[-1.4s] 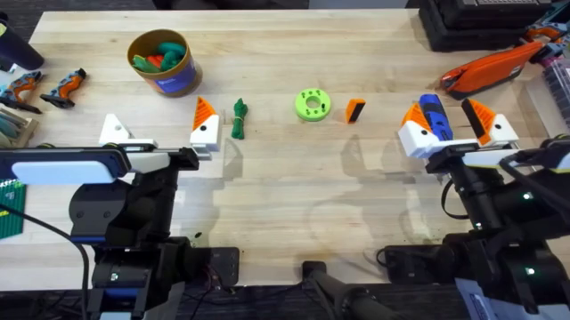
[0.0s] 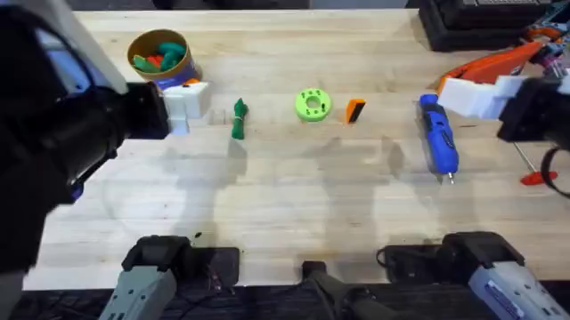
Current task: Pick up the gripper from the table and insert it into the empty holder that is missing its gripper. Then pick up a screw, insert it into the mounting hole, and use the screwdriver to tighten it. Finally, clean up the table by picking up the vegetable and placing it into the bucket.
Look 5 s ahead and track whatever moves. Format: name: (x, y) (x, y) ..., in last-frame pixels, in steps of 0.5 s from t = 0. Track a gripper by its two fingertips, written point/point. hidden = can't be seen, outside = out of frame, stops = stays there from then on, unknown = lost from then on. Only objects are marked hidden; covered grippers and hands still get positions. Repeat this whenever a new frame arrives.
robot's left gripper: (134, 83)/(193, 83) (155, 98)/(207, 98) (190, 102)/(236, 104) (221, 101)/(259, 104) (224, 113)/(259, 116) (237, 115)/(239, 115) (236, 114)/(236, 114) (210, 62)/(210, 62) (198, 57)/(200, 57) (171, 66)/(228, 64) (168, 68)/(225, 66)
robot's right gripper: (448, 84)/(503, 84) (439, 92)/(494, 93) stops

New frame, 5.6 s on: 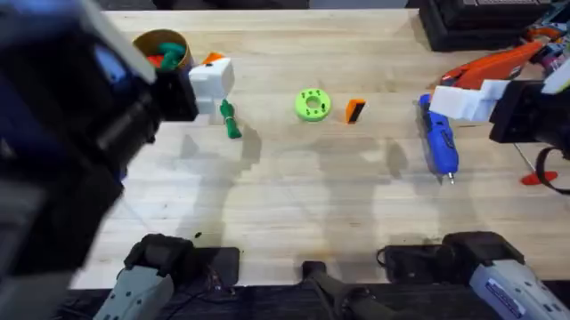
robot's left gripper: (160, 59)/(215, 56) (161, 74)/(214, 77) (209, 87)/(255, 112) (249, 118)/(282, 154) (267, 141)/(292, 184) (273, 148)/(294, 195) stops
robot's right gripper: (439, 93)/(493, 94) (439, 93)/(493, 94) (439, 93)/(493, 94) (439, 93)/(493, 94) (439, 93)/(493, 94) (439, 93)/(493, 94) (439, 93)/(493, 94) (439, 93)/(493, 94) (439, 93)/(493, 94) (437, 81)/(492, 81) (374, 93)/(423, 89)

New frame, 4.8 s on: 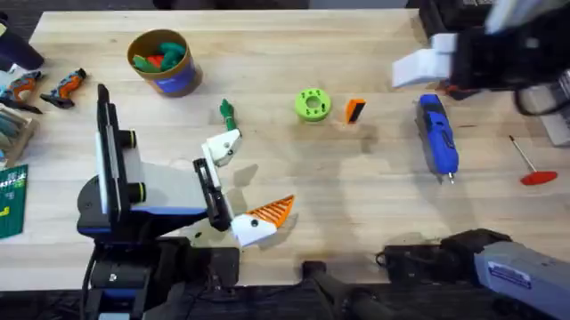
orange gripper finger with black pad: (354, 110) (354, 110) (354, 110) (354, 110) (354, 110) (356, 109) (370, 74) (343, 73) (312, 85) (287, 111) (272, 144)
robot's right gripper: (400, 82)/(451, 81) (344, 105)/(389, 97) (336, 107)/(380, 104) (340, 109)/(379, 108) (346, 107)/(369, 106) (358, 106)/(358, 106) (378, 68)/(378, 68) (362, 68)/(362, 68) (316, 83)/(316, 83) (306, 105)/(306, 105) (282, 149)/(282, 149)

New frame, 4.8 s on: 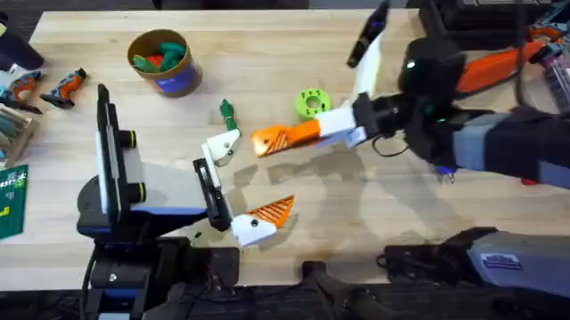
orange gripper finger with black pad: (274, 140) (269, 150) (264, 155) (258, 155) (253, 154) (248, 155) (240, 147) stops
robot's right gripper: (290, 138)/(290, 138) (279, 146)/(279, 146) (275, 157)/(275, 157) (271, 153)/(271, 153) (269, 152)/(269, 152) (263, 153)/(263, 153) (251, 143)/(251, 143) (249, 142)/(249, 142) (255, 117)/(262, 135) (327, 79)/(339, 98) (339, 86)/(374, 78)

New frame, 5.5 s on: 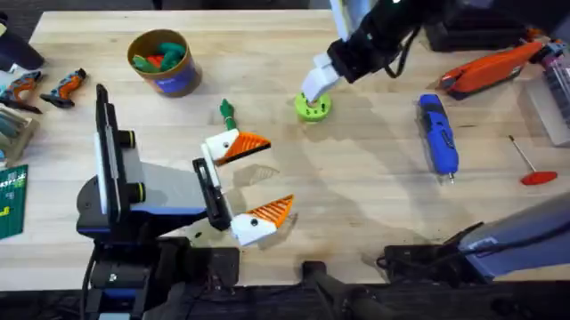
small black screw: (323, 107) (323, 107) (323, 107) (323, 107) (323, 107) (323, 105) (323, 103) (312, 64) hidden hidden hidden
robot's right gripper: (317, 96)/(351, 77) (313, 106)/(339, 91) (315, 107)/(335, 96) (316, 109)/(331, 100) (318, 108)/(328, 101) (323, 105)/(323, 104) (324, 104)/(324, 104) (316, 51)/(316, 51) (269, 73)/(269, 73) (229, 122)/(229, 122) (230, 128)/(230, 128)

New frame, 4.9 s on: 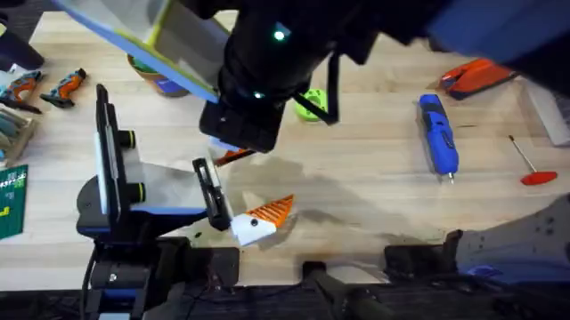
robot's right gripper: (230, 127)/(230, 127) (225, 129)/(225, 129) (223, 135)/(223, 135) (224, 138)/(224, 138) (224, 140)/(224, 140) (223, 139)/(223, 139) (221, 137)/(221, 137) (222, 135)/(222, 135) (224, 137)/(224, 137) (223, 140)/(223, 140) (223, 142)/(223, 142)

